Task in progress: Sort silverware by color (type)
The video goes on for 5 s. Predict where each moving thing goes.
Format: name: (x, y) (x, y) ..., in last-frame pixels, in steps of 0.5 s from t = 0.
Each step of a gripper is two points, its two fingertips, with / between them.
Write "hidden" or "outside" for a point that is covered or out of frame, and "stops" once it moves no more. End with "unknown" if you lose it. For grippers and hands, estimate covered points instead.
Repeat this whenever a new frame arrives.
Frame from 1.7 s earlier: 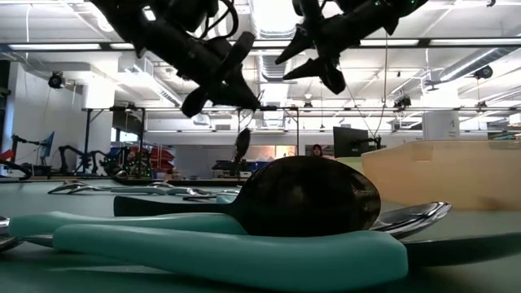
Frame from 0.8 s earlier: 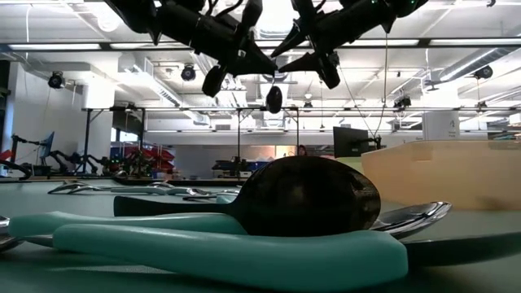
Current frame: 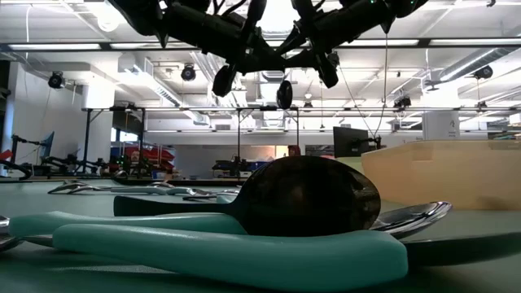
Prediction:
black spoon: (284, 84) (284, 89) (284, 92) (284, 94) (311, 100) (376, 127) hidden hidden hidden hidden hidden
spoon with grey-blue handle: (192, 191) (192, 191) (192, 191) (192, 191) (192, 191) (192, 191) (192, 191) (192, 191) (192, 191) (192, 191) (218, 158)
robot's left gripper: (285, 64)/(285, 64) (287, 67)/(287, 67) (285, 72)/(286, 72) (285, 73)/(285, 73) (289, 70)/(293, 62) (290, 70)/(294, 58) (199, 149)/(204, 142) (188, 171)/(188, 171) (190, 193)/(187, 197) (182, 207)/(181, 208) (207, 165)/(208, 164)
robot's right gripper: (274, 58)/(277, 65) (276, 62)/(279, 69) (276, 63)/(280, 69) (281, 72)/(281, 72) (295, 87)/(295, 87) (368, 123)/(368, 123) (375, 136)/(377, 134) (373, 136)/(378, 134) (373, 136)/(378, 134) (372, 136)/(377, 134) (357, 133)/(363, 133)

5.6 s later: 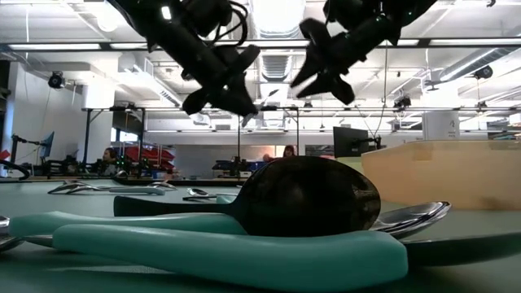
spoon with grey-blue handle: (257, 109) (266, 95) (274, 82) (280, 73) (292, 80) (346, 85) (414, 98) hidden hidden hidden hidden
spoon with grey-blue handle: (114, 189) (114, 189) (114, 189) (114, 189) (114, 189) (114, 189) (114, 189) (114, 189) (114, 189) (113, 189) (150, 157)
robot's left gripper: (253, 114)/(255, 113) (270, 89)/(271, 87) (276, 79)/(277, 76) (279, 69)/(280, 66) (278, 72)/(284, 63) (274, 88)/(280, 79) (238, 124)/(245, 116) (133, 138)/(136, 137) (115, 180)/(113, 181) (111, 201)/(108, 204) (135, 179)/(135, 179)
robot's right gripper: (292, 86)/(297, 94) (280, 69)/(288, 83) (275, 59)/(282, 74) (277, 63)/(280, 70) (282, 71)/(282, 71) (343, 86)/(344, 87) (417, 102)/(417, 102) (470, 137)/(472, 140) (459, 136)/(460, 141) (455, 136)/(457, 141) (449, 136)/(450, 141)

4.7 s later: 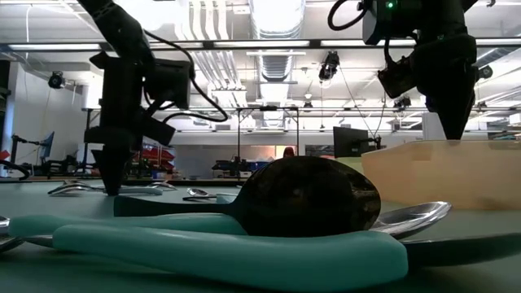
spoon with grey-blue handle: (112, 190) (175, 136) (229, 97) (266, 74) (276, 77) (285, 80) (326, 84) (388, 87) (450, 91) (472, 106) (485, 122)
robot's left gripper: (108, 203)/(107, 204) (192, 132)/(192, 132) (253, 71)/(253, 70) (274, 72)/(274, 71) (290, 64)/(290, 64) (287, 71)/(289, 66) (242, 84)/(246, 67) outside outside outside outside
robot's right gripper: (454, 136)/(456, 141) (405, 133)/(409, 139) (283, 59)/(289, 71) (277, 46)/(285, 63) (280, 54)/(286, 66) (284, 64)/(285, 65) (304, 68)/(304, 70) (374, 34)/(374, 37) (448, 66)/(449, 69) (480, 126)/(480, 125) (483, 144)/(484, 139)

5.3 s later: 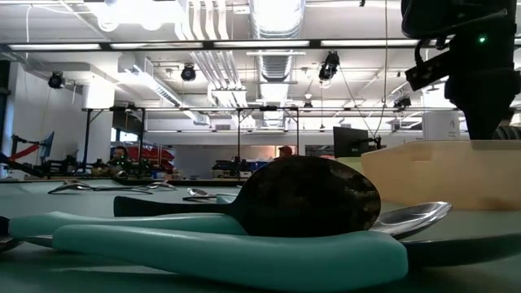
spoon with teal handle: hidden hidden hidden (45, 99) (168, 39) (202, 21) (227, 9) (241, 15) (254, 31) hidden hidden
robot's left gripper: outside outside outside (78, 99)/(78, 97) (211, 24)/(212, 22) (241, 2)/outside (253, 1)/outside outside (253, 1)/outside (99, 2)/outside outside
robot's right gripper: (482, 146)/(483, 141) (478, 146)/(480, 141) (480, 146)/(485, 143) (353, 88)/(360, 101) outside outside/(262, 21) outside/(260, 17) outside/(257, 2) outside outside outside

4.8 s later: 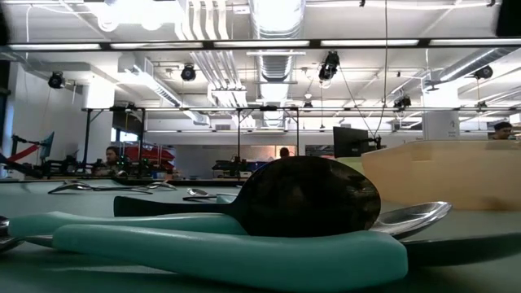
spoon with teal handle: hidden hidden hidden hidden hidden hidden hidden (187, 13) (270, 2) (280, 2) (336, 41)
dark glossy metal spoon: (277, 200) (277, 200) (277, 200) (277, 200) (277, 200) (282, 201) (276, 211) (270, 221) stops
spoon with teal handle: (216, 255) (216, 255) (216, 255) (216, 255) (216, 255) (223, 256) (225, 258) stops
robot's left gripper: outside outside outside outside outside outside (29, 109)/(26, 107) (260, 4)/outside outside outside outside
robot's right gripper: outside outside outside outside outside outside (490, 17)/(494, 44) outside outside outside outside

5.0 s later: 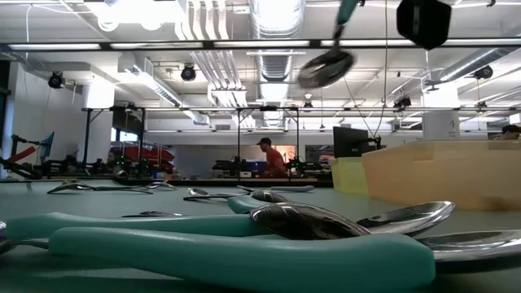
spoon with teal handle: hidden hidden hidden hidden hidden hidden hidden hidden (117, 97) (315, 75) (396, 31)
dark glossy metal spoon: (270, 221) (270, 221) (270, 221) (270, 221) (270, 221) (270, 221) (270, 221) (270, 221) (274, 222) (281, 225) (281, 225)
spoon with teal handle: (228, 260) (228, 260) (228, 260) (228, 260) (228, 260) (228, 260) (227, 260) (226, 260) (228, 263) (232, 271) (232, 271)
robot's left gripper: outside outside outside outside outside outside outside outside (80, 116)/(82, 113) (358, 7)/outside outside

